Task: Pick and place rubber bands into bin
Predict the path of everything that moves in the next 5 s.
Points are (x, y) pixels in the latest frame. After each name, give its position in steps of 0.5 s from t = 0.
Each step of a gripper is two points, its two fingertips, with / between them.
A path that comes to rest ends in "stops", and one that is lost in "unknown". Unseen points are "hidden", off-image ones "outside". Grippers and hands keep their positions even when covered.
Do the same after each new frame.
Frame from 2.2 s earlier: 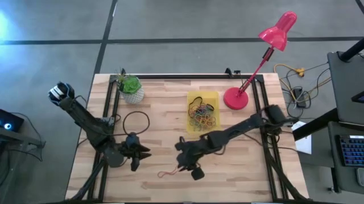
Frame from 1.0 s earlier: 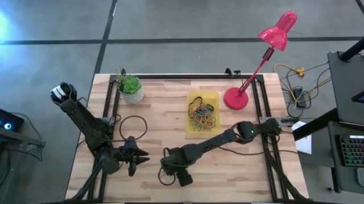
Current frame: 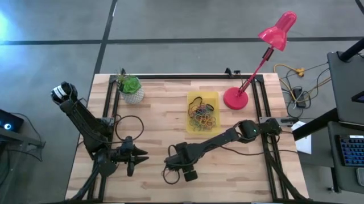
robot's right gripper: (187, 166)/(185, 161) (191, 164)/(190, 162) (191, 165)/(191, 165) (188, 158)/(188, 158) (185, 155)/(185, 155) (179, 175)/(177, 169) (176, 172)/(174, 164) (174, 172)/(172, 164) (179, 172)/(177, 164) (183, 175)/(182, 168) (185, 175)/(184, 171)

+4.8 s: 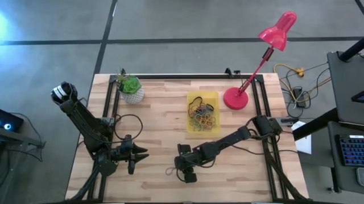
red rubber band: (173, 170) (176, 171) (177, 172) (181, 170) (186, 156) hidden hidden hidden (200, 118) stops
robot's left gripper: (148, 151)/(149, 155) (148, 151)/(149, 155) (148, 151)/(149, 155) (148, 151)/(149, 155) (148, 152)/(149, 155) (149, 151)/(149, 154) (149, 151)/(149, 154) (149, 148)/(150, 151) (151, 142)/(152, 146) (172, 109)/(174, 114) (155, 104)/(157, 108)
robot's right gripper: (184, 174)/(183, 169) (189, 177)/(189, 173) (190, 175)/(190, 174) (190, 170)/(190, 170) (184, 158)/(184, 158) (191, 129)/(191, 129) (199, 120)/(199, 120) (198, 124)/(200, 121) (191, 127)/(193, 120) (217, 118)/(219, 111) (234, 120)/(234, 113)

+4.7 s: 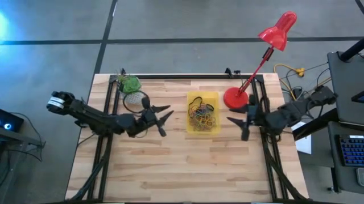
robot's left gripper: (171, 105)/(173, 109) (146, 105)/(147, 109) (138, 109)/(138, 113) (136, 110)/(136, 114) (136, 109)/(137, 113) (141, 112)/(141, 116) (145, 118)/(144, 122) (145, 113)/(144, 117) (144, 117)/(143, 121) (145, 120)/(144, 124) (146, 121)/(146, 125)
robot's right gripper: (226, 118)/(227, 111) (240, 118)/(239, 111) (236, 124)/(235, 119) (235, 119)/(234, 114) (234, 119)/(232, 114) (232, 118)/(231, 113) (231, 116)/(231, 111) (231, 116)/(231, 112) (231, 117)/(230, 113) (230, 118)/(229, 114) (228, 120)/(228, 116)

